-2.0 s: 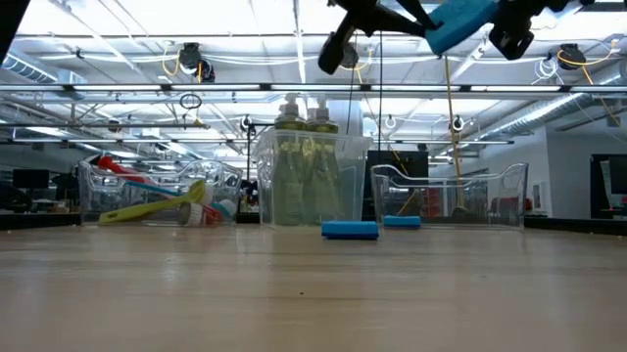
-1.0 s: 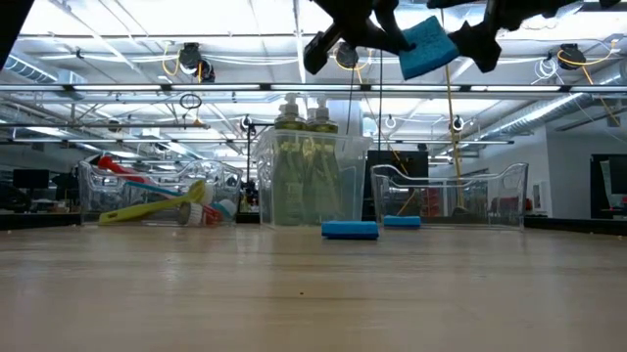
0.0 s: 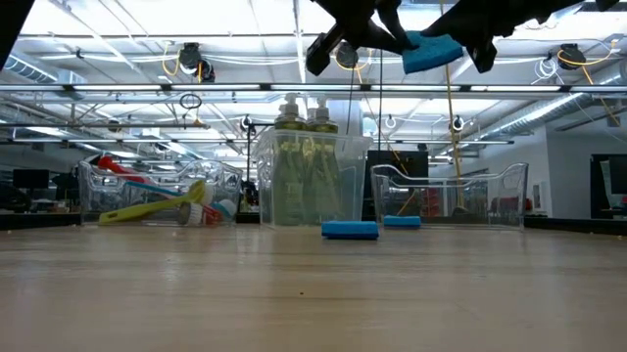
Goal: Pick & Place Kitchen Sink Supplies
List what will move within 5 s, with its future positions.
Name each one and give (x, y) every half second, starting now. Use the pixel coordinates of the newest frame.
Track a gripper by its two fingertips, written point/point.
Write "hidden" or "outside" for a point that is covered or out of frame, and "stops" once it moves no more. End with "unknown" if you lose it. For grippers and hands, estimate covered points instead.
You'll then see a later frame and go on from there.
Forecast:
blue sponge: (432, 52) (442, 88) (446, 126) (439, 164) (433, 195) (432, 199) (436, 207) (442, 218) stops
robot's left gripper: (404, 48)/(405, 47) (390, 76)/(406, 61) (375, 88)/(405, 63) (370, 91)/(401, 68) (365, 95)/(396, 74) (365, 95)/(396, 74) (362, 97)/(393, 78) (348, 129)/(378, 113) (314, 180)/(345, 168) (310, 189)/(340, 177) (328, 217)/(360, 204)
robot's right gripper: (423, 42)/(423, 43) (445, 62)/(445, 62) (438, 107)/(438, 107) (427, 146)/(427, 146) (430, 175)/(430, 175) (429, 180)/(431, 180) (422, 168)/(433, 169) (421, 89)/(428, 100) (447, 20)/(441, 42) outside/(464, 4) outside

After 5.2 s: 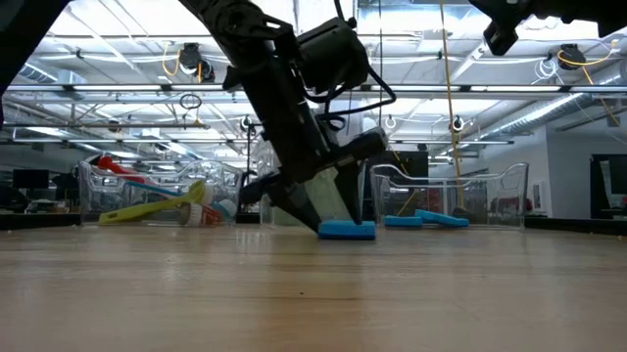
blue sponge: (347, 230) (367, 229) (406, 178) (441, 87) (436, 48) (414, 34) (401, 40) (394, 49) (391, 55) (393, 56) (398, 66)
robot's left gripper: (328, 232)/(361, 220) (341, 239)/(355, 234) (387, 210)/(387, 210) (450, 32)/(451, 31) (428, 45)/(429, 45) (398, 32)/(398, 32) (386, 42)/(386, 42) (381, 50)/(381, 50) (378, 57)/(378, 57) (382, 56)/(382, 56) (379, 62)/(381, 61)
robot's right gripper: outside/(469, 0) outside/(469, 2) outside/(470, 6) outside outside outside/(458, 26) (453, 13)/(446, 39) (433, 10)/(424, 46) (409, 29)/(408, 65) (395, 44)/(395, 72) (399, 53)/(399, 55)

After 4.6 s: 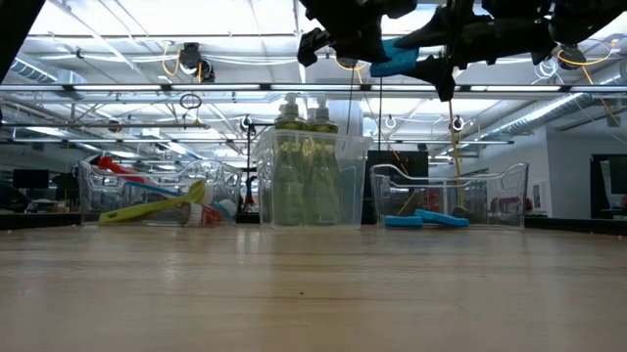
blue sponge: (394, 57) (399, 68) (429, 80) (460, 89) (462, 121) (469, 164) (474, 186) (472, 195) (477, 209) (487, 222) (487, 222)
robot's left gripper: (382, 57)/(382, 57) (377, 63)/(382, 61) (348, 53)/(359, 49) (295, 58)/(307, 55) (295, 51)/(307, 47) (295, 45)/(309, 40) (295, 46)/(309, 41) (295, 46)/(309, 41) (297, 46)/(310, 40) stops
robot's right gripper: (394, 47)/(394, 69) (401, 57)/(401, 58) (433, 72)/(433, 72) (464, 77)/(464, 77) (465, 105)/(465, 105) (462, 155)/(462, 155) (468, 173)/(468, 173) (465, 174)/(471, 176) (462, 158)/(473, 162) (455, 103)/(460, 113) (482, 43)/(482, 45)

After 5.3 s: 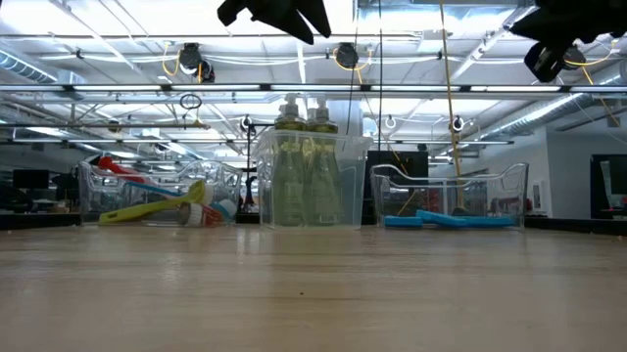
robot's left gripper: (313, 38)/(327, 30) (365, 17)/(378, 0) outside (371, 12)/outside (366, 23)/(380, 5) (361, 25)/(375, 8) (353, 12)/outside outside outside stops
robot's right gripper: (510, 30)/(509, 32) (526, 17)/(526, 18) outside outside outside outside outside outside outside outside outside

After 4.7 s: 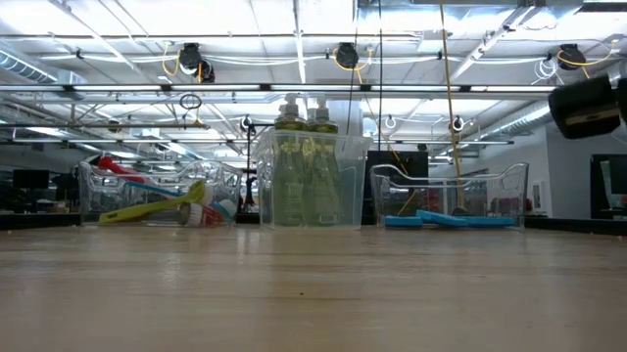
blue sponge: hidden hidden hidden (615, 241) hidden hidden hidden hidden (545, 101) (486, 135) (455, 122)
robot's left gripper: outside outside outside outside outside outside outside outside outside outside (345, 6)/outside
robot's right gripper: outside outside outside outside outside outside outside outside (552, 132)/(552, 132) (505, 136)/(505, 136) (473, 118)/(473, 118)

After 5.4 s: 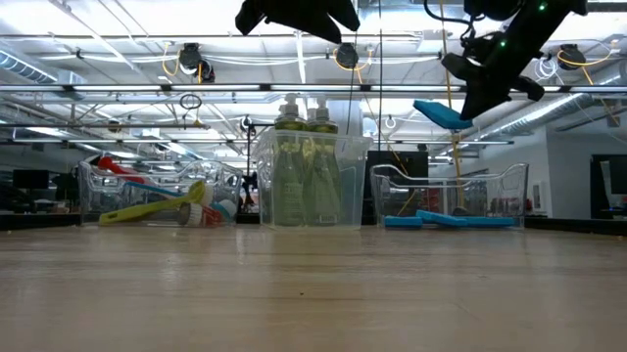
blue sponge: (443, 114) (448, 134) (454, 154) (459, 169) (462, 180) (465, 190) (469, 207) (470, 212) stops
robot's left gripper: (341, 31)/(355, 17) (296, 20)/(304, 8) (236, 32)/(240, 20) (204, 33)/(205, 21) (185, 39)/(185, 26) (166, 55)/(163, 43) (154, 81)/(150, 69) (146, 81)/(140, 68) (145, 86)/(138, 73) stops
robot's right gripper: (464, 118)/(464, 118) (469, 124)/(469, 124) (473, 146)/(473, 146) (477, 172)/(477, 172) (481, 176)/(481, 176) (483, 183)/(483, 183) (481, 183)/(485, 183) (474, 181)/(482, 182) (449, 148)/(453, 150) (436, 91)/(436, 91) (463, 59)/(463, 60)

